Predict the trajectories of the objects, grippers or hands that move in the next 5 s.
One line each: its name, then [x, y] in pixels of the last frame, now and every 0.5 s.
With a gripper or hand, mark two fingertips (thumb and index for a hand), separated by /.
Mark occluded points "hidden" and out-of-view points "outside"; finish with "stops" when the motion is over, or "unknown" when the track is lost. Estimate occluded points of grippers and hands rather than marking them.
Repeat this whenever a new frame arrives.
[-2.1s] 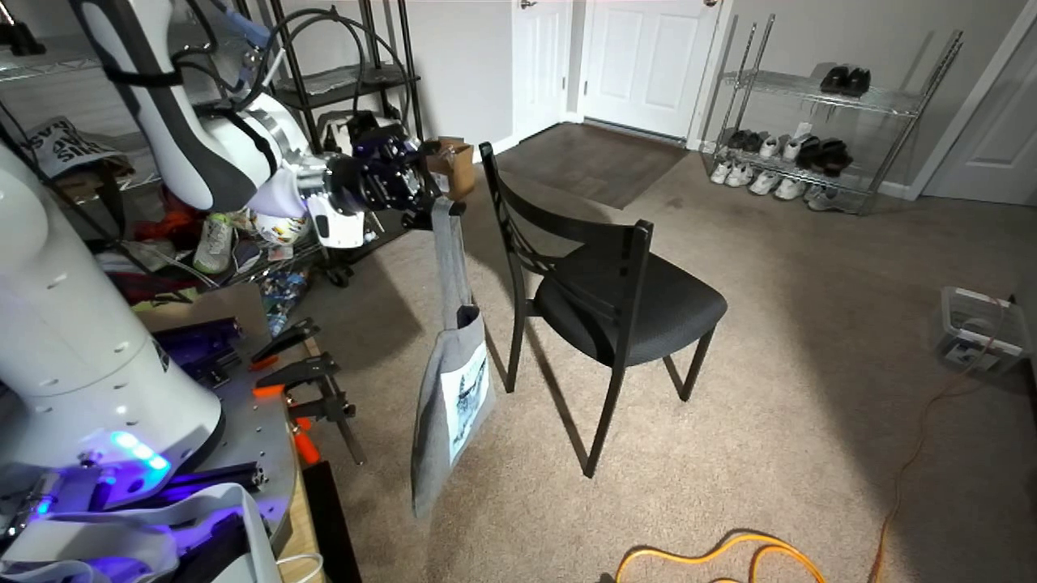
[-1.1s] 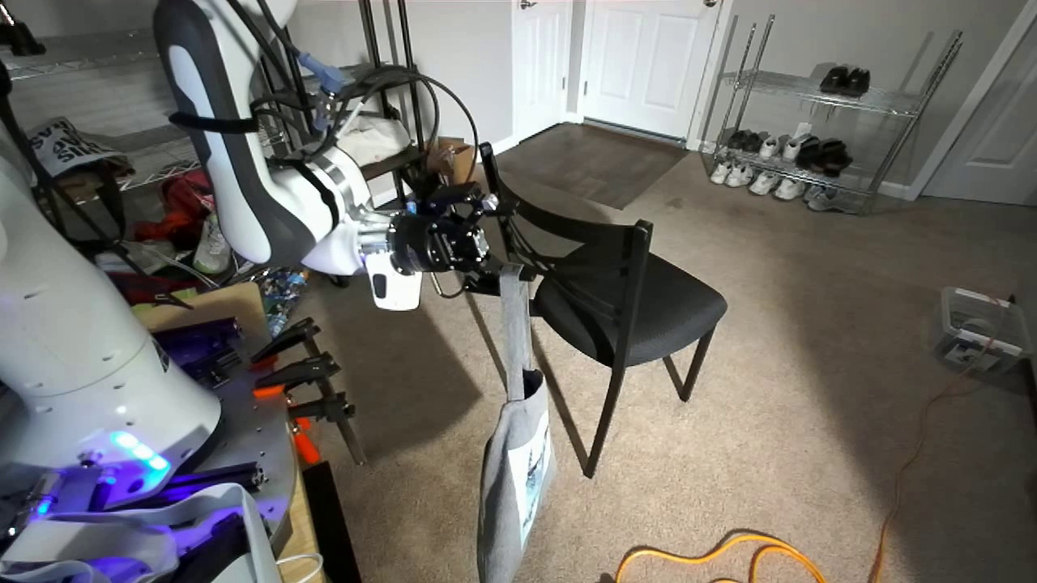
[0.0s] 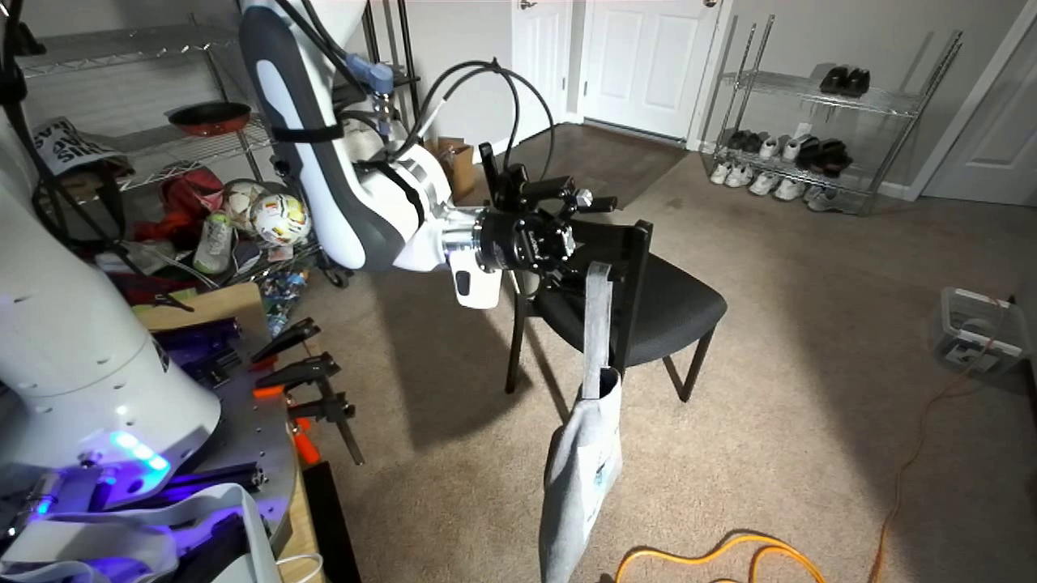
gray printed tote bag: [582, 452] [591, 452] [590, 450] [594, 449] [617, 448] [657, 433] [669, 419] [681, 404] [672, 386] [658, 366] [644, 346]
black robot hand: [625, 269]/[616, 204] [658, 272]/[651, 196] [655, 275]/[648, 201] [661, 276]/[656, 202] [700, 268]/[697, 198] [732, 247]/[739, 178] [753, 216]/[764, 146] [774, 186]/[789, 113] [753, 172]/[767, 103] [721, 162]/[733, 99] [690, 152]/[700, 95]
gripper: [627, 268]/[617, 205] [660, 264]/[652, 198] [657, 268]/[648, 202] [659, 270]/[651, 205] [706, 266]/[702, 203] [732, 238]/[740, 178] [752, 211]/[765, 146] [778, 181]/[791, 113] [772, 178]/[783, 115] [750, 153]/[759, 95] [696, 146]/[702, 93]

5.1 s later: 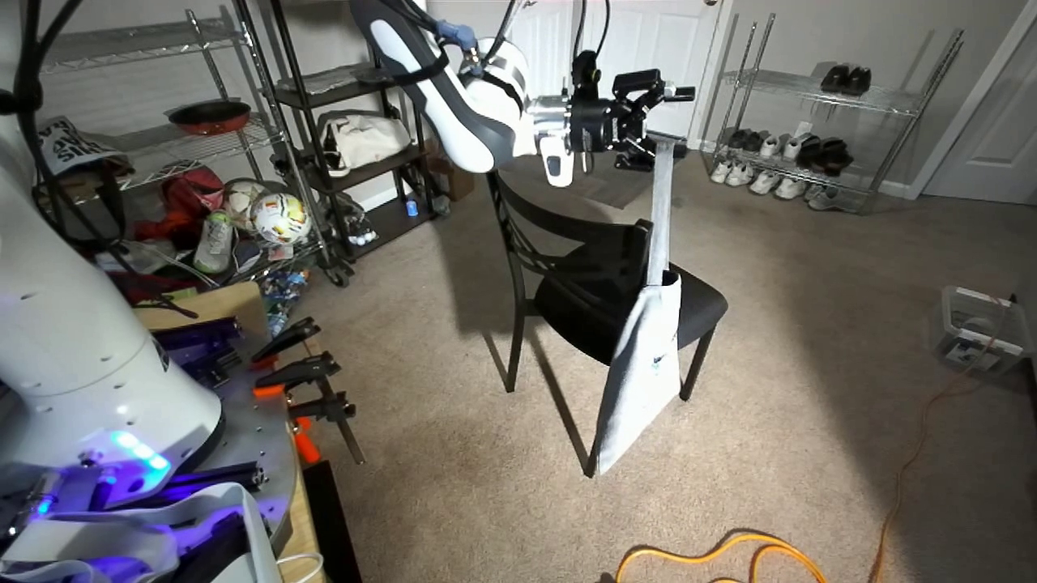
gray printed tote bag: [642, 343] [643, 345] [642, 350] [639, 358] [637, 366] [644, 367] [605, 345] [598, 346] [605, 355] stops
black robot hand: [685, 151]/[695, 94] [662, 164]/[672, 107] [670, 174]/[681, 116] [692, 183]/[705, 122] [715, 191]/[729, 128] [690, 169]/[701, 108] [663, 161]/[674, 101] [633, 168]/[642, 110] [618, 181]/[628, 126] [597, 190]/[611, 137] [578, 198]/[601, 149]
gripper: [686, 147]/[693, 95] [651, 156]/[658, 104] [692, 186]/[702, 132] [704, 192]/[715, 136] [716, 186]/[728, 128] [691, 164]/[701, 109] [664, 157]/[671, 103] [636, 163]/[642, 110] [619, 180]/[627, 130] [597, 185]/[610, 137] [581, 197]/[601, 151]

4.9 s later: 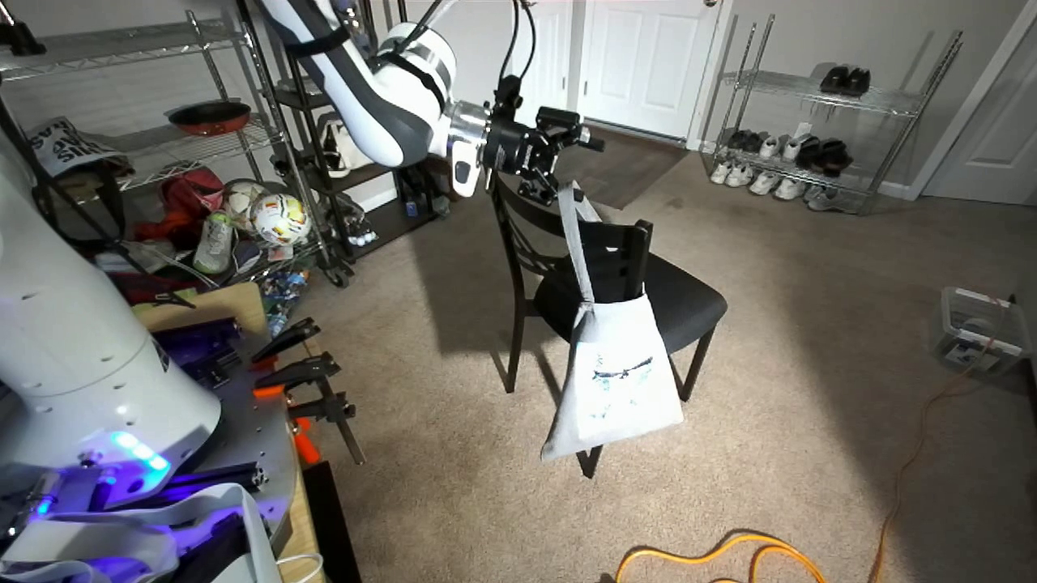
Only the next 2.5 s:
gray printed tote bag: [611, 353] [617, 352] [615, 352] [613, 353] [608, 368] [604, 379]
black robot hand: [583, 196]/[604, 146] [565, 204]/[592, 158] [550, 206]/[588, 173] [534, 209]/[585, 188] [516, 216]/[572, 202] [504, 220]/[562, 211]
gripper: [585, 193]/[603, 147] [569, 203]/[593, 159] [556, 206]/[590, 175] [547, 211]/[587, 189] [521, 230]/[560, 215] [522, 229]/[561, 213]

